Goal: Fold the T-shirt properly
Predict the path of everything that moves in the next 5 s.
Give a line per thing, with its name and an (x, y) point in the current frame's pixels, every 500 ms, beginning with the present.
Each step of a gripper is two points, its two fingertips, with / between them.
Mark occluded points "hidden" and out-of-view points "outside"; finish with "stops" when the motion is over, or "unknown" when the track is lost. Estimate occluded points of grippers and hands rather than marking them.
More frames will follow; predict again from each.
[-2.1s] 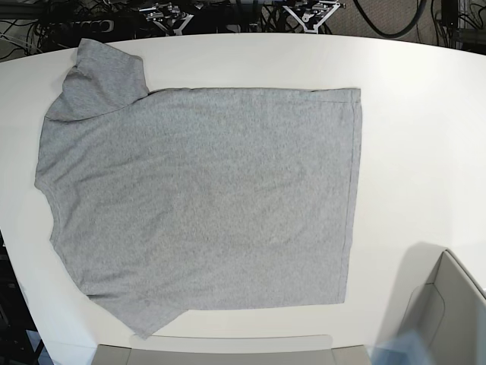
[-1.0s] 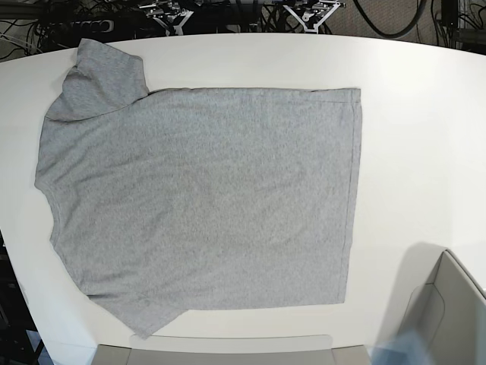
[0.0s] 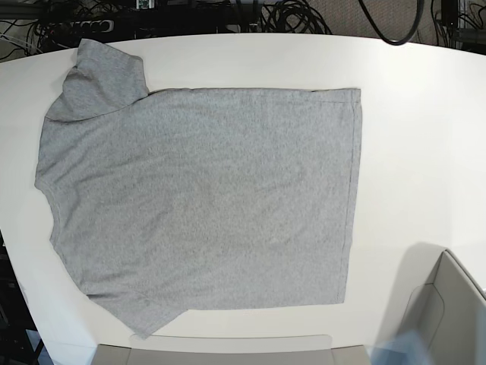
robot's left gripper: outside outside outside (350, 19)/(345, 19) (350, 22)/(344, 21) (350, 32)/(344, 32) (349, 36)/(344, 35) (349, 35)/(344, 35) (348, 37)/(343, 37) (316, 62)/(304, 60) (366, 91)/(355, 95)
robot's right gripper: (158, 9)/(158, 9) outside outside (95, 42)/(83, 40) (70, 66)/(61, 60) (68, 91)/(57, 86) (63, 83)/(50, 79) (76, 82)/(63, 78) (85, 76)/(72, 71) (88, 81)/(74, 76) (87, 81)/(74, 76)

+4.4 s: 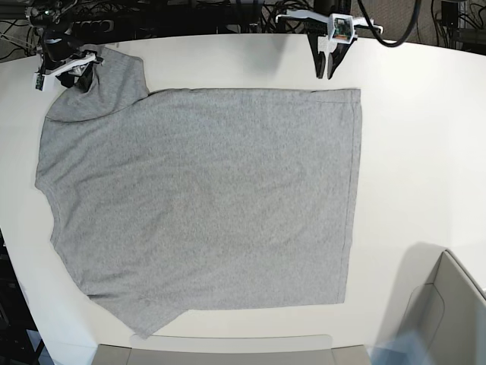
gray T-shirt: (195, 192) (195, 192) (195, 192) (195, 192) (193, 181) (190, 166) (189, 167) (190, 178) (191, 190) (193, 199) (195, 203)
robot's left gripper: (315, 54)/(309, 53) (357, 85)/(345, 89) (358, 88)/(347, 93) (336, 93)/(326, 97) (327, 80)/(326, 80) (349, 75)/(347, 75) (354, 80)/(352, 81) (358, 108)/(356, 108) (361, 121)/(360, 122) (367, 140)/(366, 141) (349, 158)/(348, 159)
robot's right gripper: (88, 81)/(74, 76) (87, 80)/(74, 75) (87, 82)/(73, 77) (90, 82)/(76, 78) (89, 75)/(88, 75) (47, 56)/(46, 56) (23, 76)/(22, 75) (22, 109)/(21, 108) (38, 138)/(37, 138) (62, 172)/(61, 172) (61, 193)/(60, 193)

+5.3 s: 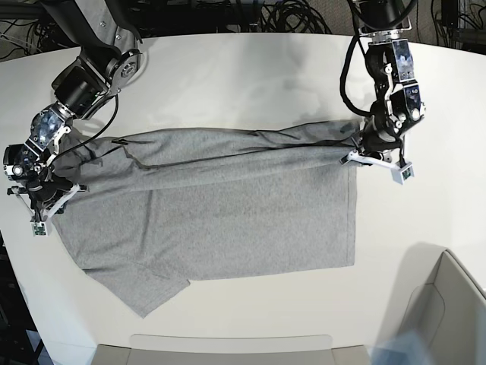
gray T-shirt: (197, 205) (199, 209) (200, 212) (199, 212) (199, 212) (199, 212) (199, 212) (199, 211) (198, 208) (210, 191) (228, 167)
robot's left gripper: (355, 158)/(353, 159) (361, 177)/(359, 178) (352, 178)/(351, 179) (364, 187)/(352, 192) (364, 168)/(351, 172) (363, 158)/(351, 162) (358, 161)/(343, 168) (354, 143)/(341, 150) (344, 145)/(343, 145) (363, 120)/(362, 120) (393, 81)/(392, 81)
robot's right gripper: (58, 206)/(57, 206) (75, 218)/(74, 218) (79, 230)/(78, 230) (62, 234)/(48, 233) (42, 170)/(29, 167) (60, 163)/(49, 160) (62, 163)/(51, 159) (60, 162)/(49, 158) (63, 160)/(61, 160) (52, 135)/(49, 135) (72, 104)/(69, 104)

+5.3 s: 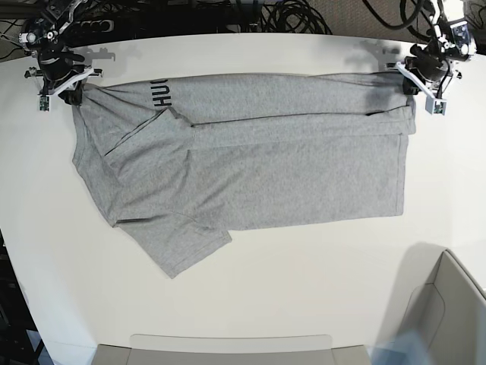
gray T-shirt: (238, 155) (248, 144) (235, 136) (216, 125) stops
robot's left gripper: (405, 71)/(403, 70) (412, 59)/(410, 58) (424, 69)/(409, 63) (426, 78)/(411, 72) (433, 80)/(417, 74) (417, 128)/(399, 125) (396, 146)/(379, 145) (393, 146)/(376, 145) (393, 150)/(377, 149) (391, 178)/(375, 176) (381, 176)/(367, 172)
robot's right gripper: (80, 91)/(77, 90) (80, 80)/(78, 80) (71, 71)/(58, 69) (50, 70)/(37, 67) (35, 73)/(19, 70) (34, 185)/(14, 182) (140, 233)/(121, 239) (129, 234)/(112, 238) (144, 228)/(129, 233) (148, 226)/(132, 230) (148, 226)/(132, 230)

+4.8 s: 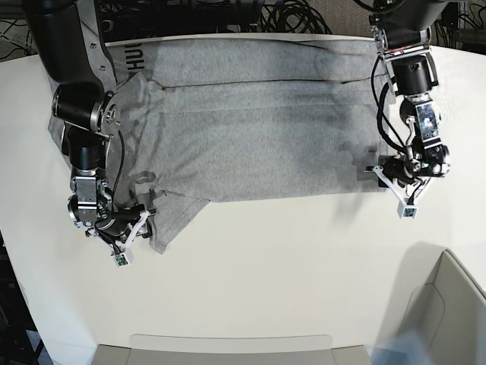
gray T-shirt: (217, 124) (217, 124) (219, 125) (223, 127) (225, 127) (225, 115) (224, 104) (223, 99) stops
robot's left gripper: (387, 176)/(372, 173) (371, 174)/(367, 172) (382, 172)/(382, 172) (398, 186)/(398, 185) (405, 169)/(405, 169) (421, 144)/(420, 143) (418, 127)/(417, 127) (407, 98)/(407, 98) (406, 84)/(405, 83) (409, 116)/(392, 109) (398, 115)/(382, 107)
robot's right gripper: (148, 226)/(132, 230) (150, 227)/(141, 230) (148, 232)/(147, 232) (133, 231)/(132, 231) (125, 221)/(125, 221) (111, 194)/(111, 194) (94, 181)/(93, 181) (61, 149)/(60, 149) (62, 141)/(61, 141) stops

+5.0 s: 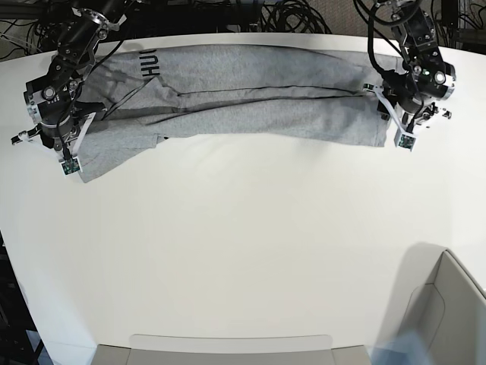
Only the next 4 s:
robot's left gripper: (398, 115)/(382, 107) (394, 104)/(378, 98) (391, 100)/(391, 100) (397, 107)/(380, 100) (399, 109)/(382, 105) (389, 99)/(373, 95) (384, 97)/(382, 96) (405, 98)/(404, 98) (406, 75)/(405, 75)
robot's right gripper: (62, 141)/(61, 141) (62, 141)/(61, 141) (62, 141)/(61, 141) (64, 141)/(64, 141) (65, 141)/(65, 141) (65, 141)/(64, 141) (65, 141)/(65, 142) (66, 140)/(66, 141) (52, 112)/(51, 112)

